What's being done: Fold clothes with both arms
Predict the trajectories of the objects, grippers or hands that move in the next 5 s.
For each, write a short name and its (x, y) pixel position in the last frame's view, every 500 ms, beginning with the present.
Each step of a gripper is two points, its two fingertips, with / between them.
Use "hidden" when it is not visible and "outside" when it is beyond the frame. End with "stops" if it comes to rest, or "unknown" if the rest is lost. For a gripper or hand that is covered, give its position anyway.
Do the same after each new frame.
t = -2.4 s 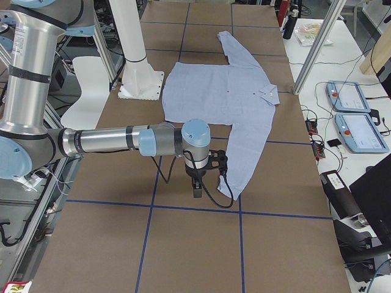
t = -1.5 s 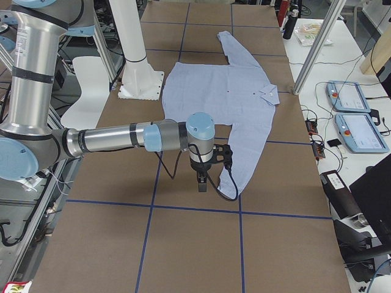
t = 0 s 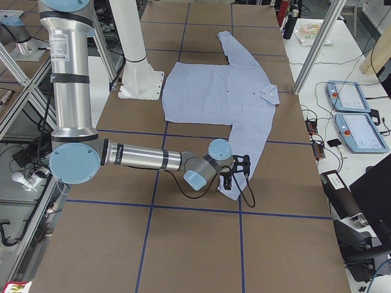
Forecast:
light blue long-sleeved shirt: (225, 103) (225, 103) (225, 103) (225, 103) (225, 103) (225, 100) (224, 97) (224, 94) (223, 92) stops
robot's right gripper: (230, 169)/(229, 186) (228, 175)/(227, 188) (225, 180)/(223, 192) (223, 182)/(221, 194) (224, 183)/(223, 187) (231, 167)/(231, 169) (243, 121)/(243, 124) (242, 86)/(242, 88) (237, 78)/(237, 80) (237, 75)/(238, 78) (238, 67)/(240, 75)

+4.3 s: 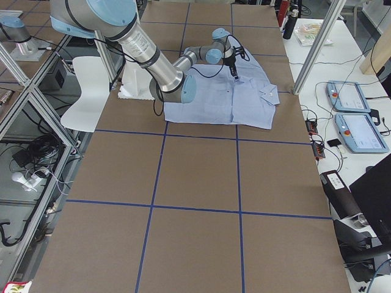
robot's left gripper: outside outside outside outside/(229, 2) (229, 14)/(226, 19) (225, 25)/(223, 29) (222, 33)/(221, 36) (222, 36)/(222, 38) (222, 36)/(222, 37) (223, 35)/(223, 35) (231, 43)/(231, 43)
robot's right gripper: (237, 77)/(237, 79) (238, 69)/(239, 75) (242, 69)/(244, 78) (247, 84)/(250, 94) (241, 105)/(246, 117) (237, 117)/(242, 130) stops

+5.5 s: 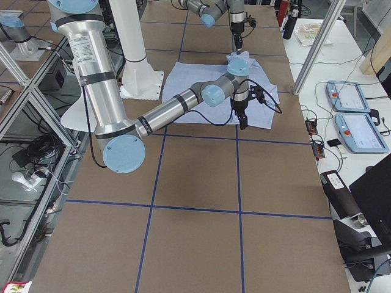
robot's left gripper: (238, 54)/(238, 55) (244, 62)/(244, 62) (244, 61)/(244, 61) (236, 73)/(238, 74) (230, 82)/(232, 84) (222, 69)/(225, 74) (211, 52)/(210, 56) (198, 51)/(197, 55) (185, 58)/(184, 62) (182, 61)/(181, 64) (181, 63)/(181, 66)
robot's right gripper: (237, 116)/(243, 129) (237, 116)/(243, 129) (237, 115)/(243, 129) (237, 116)/(243, 129) (237, 116)/(242, 129) (229, 103)/(229, 116) (199, 96)/(196, 109) (183, 103)/(179, 116) stops

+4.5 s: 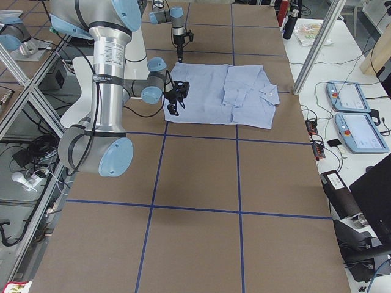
robot's right gripper: (181, 103)/(178, 115) (181, 103)/(178, 115) (181, 103)/(178, 115) (181, 103)/(178, 115) (181, 103)/(177, 116) (178, 109)/(174, 122) (175, 114)/(170, 124) (173, 116)/(168, 124) (170, 117)/(167, 124) (168, 118)/(166, 122) (167, 119)/(166, 120)

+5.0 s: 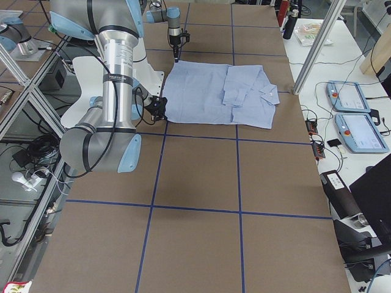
light blue long-sleeved shirt: (220, 94) (214, 88) (208, 83) (216, 87) (222, 89) (227, 90) stops
robot's left gripper: (177, 63)/(177, 63) (174, 57)/(174, 57) (163, 37)/(163, 37) (183, 44)/(183, 44) (214, 41)/(214, 41) (230, 44)/(230, 44) (236, 53)/(236, 54) (238, 56)/(238, 56) (234, 49)/(233, 54) (220, 48)/(218, 52) (207, 57)/(206, 61)
robot's right gripper: (167, 119)/(166, 120) (167, 104)/(167, 104) (163, 83)/(163, 83) (190, 90)/(190, 90) (223, 88)/(223, 88) (240, 94)/(240, 94) (247, 107)/(247, 107) (248, 112)/(248, 113) (253, 106)/(252, 114) (256, 106)/(255, 119) (256, 107)/(255, 119)

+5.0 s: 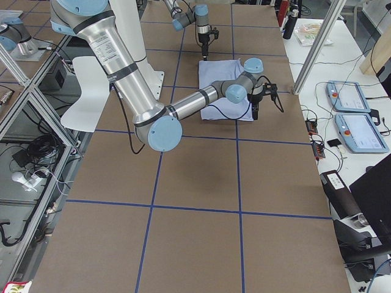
light blue long-sleeved shirt: (227, 91) (227, 91) (227, 91) (227, 91) (227, 90) (227, 88) (231, 82) (235, 76) (240, 74) stops
robot's left gripper: (207, 57)/(206, 62) (207, 60)/(206, 64) (204, 63)/(203, 66) (202, 64)/(201, 67) (202, 65)/(202, 65) (209, 60)/(209, 60) (231, 51)/(231, 51) (252, 50)/(252, 50) (262, 48)/(262, 49) (263, 36)/(262, 42) (259, 32)/(256, 39)
robot's right gripper: (256, 107)/(255, 119) (256, 106)/(255, 119) (256, 107)/(255, 119) (256, 107)/(255, 119) (256, 106)/(255, 119) (255, 106)/(255, 119) (255, 106)/(255, 119) (255, 105)/(254, 118) (255, 104)/(254, 117) (251, 95)/(250, 107) (241, 83)/(237, 93)

